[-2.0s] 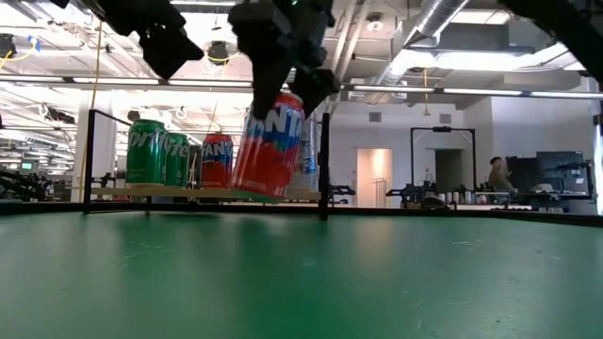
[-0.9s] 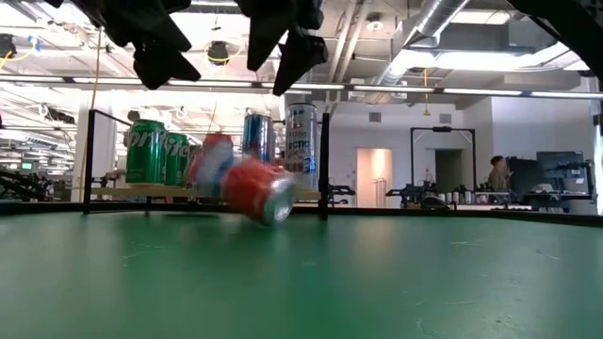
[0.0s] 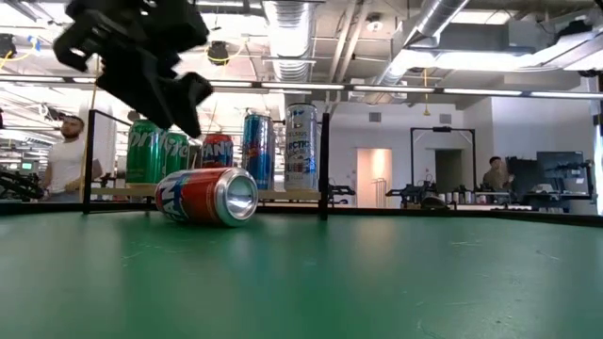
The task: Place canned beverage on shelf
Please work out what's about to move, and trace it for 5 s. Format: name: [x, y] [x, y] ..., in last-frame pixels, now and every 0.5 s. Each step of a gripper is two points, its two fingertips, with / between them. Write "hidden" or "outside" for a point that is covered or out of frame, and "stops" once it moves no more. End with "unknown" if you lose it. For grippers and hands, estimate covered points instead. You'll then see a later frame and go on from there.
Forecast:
red Fanta can: [206, 197] [209, 197] [208, 197] [207, 197] [214, 195] [218, 193] [198, 184] [144, 157] [89, 130] [64, 150] [46, 155]
robot's left gripper: [197, 132]/[173, 124] [226, 161]/[200, 160] [204, 192]/[165, 196] [192, 207]/[159, 210] [202, 204]/[178, 203] [202, 204]/[185, 201] [183, 189]/[167, 183] [140, 128]/[117, 114] [62, 116]/[31, 101] [30, 123]/outside [16, 129]/outside
robot's right gripper: outside/[361, 13] outside outside outside outside outside outside outside outside outside outside

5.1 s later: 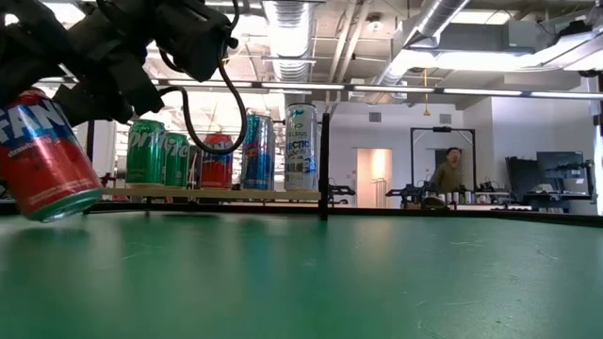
red Fanta can: [43, 155] [29, 159] [32, 158] [33, 158] [33, 158] [38, 153] [61, 130] [166, 114] [198, 135] [200, 149] [201, 154]
robot's left gripper: [12, 127]/outside [30, 122]/outside [95, 104]/[55, 76] [91, 86]/[59, 61] [74, 106]/[36, 81] [61, 138]/[25, 119] [58, 132]/[33, 117] [178, 86]/[170, 72] [208, 118]/[200, 113] [207, 133]/[199, 129] [207, 138]/[199, 133]

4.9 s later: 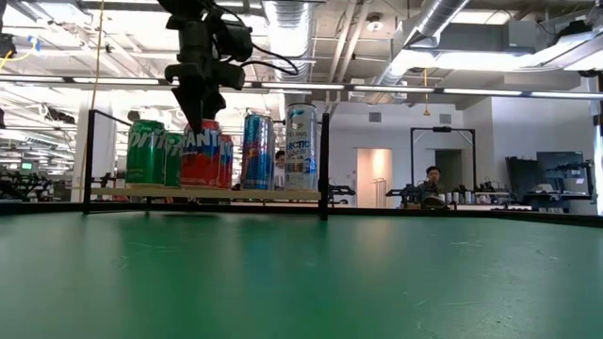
robot's left gripper: [207, 138]/[199, 133] [207, 139]/[201, 133] [208, 139]/[201, 134] [208, 140]/[200, 134] [207, 140]/[200, 134] [228, 113]/[224, 106] [225, 32]/[226, 7] outside [206, 30]/outside [206, 19]/[202, 7] [188, 25]/[188, 25]
robot's right gripper: outside outside outside outside outside outside outside outside/[410, 16] [435, 32]/[437, 62] [461, 55]/[460, 85] [470, 71]/[471, 97]

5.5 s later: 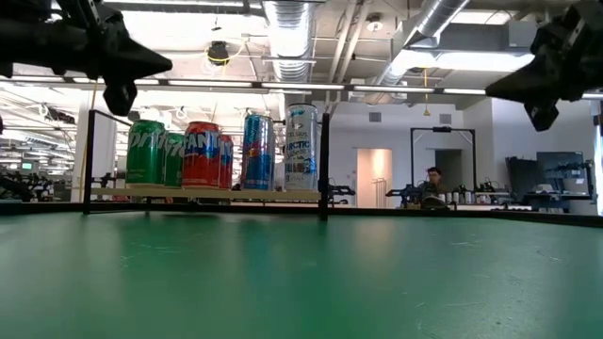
robot's left gripper: [171, 65]/[171, 65] [170, 60]/[170, 60] [161, 70]/[161, 70] [145, 95]/[145, 95] [148, 116]/[148, 116] [139, 137]/[139, 137] stops

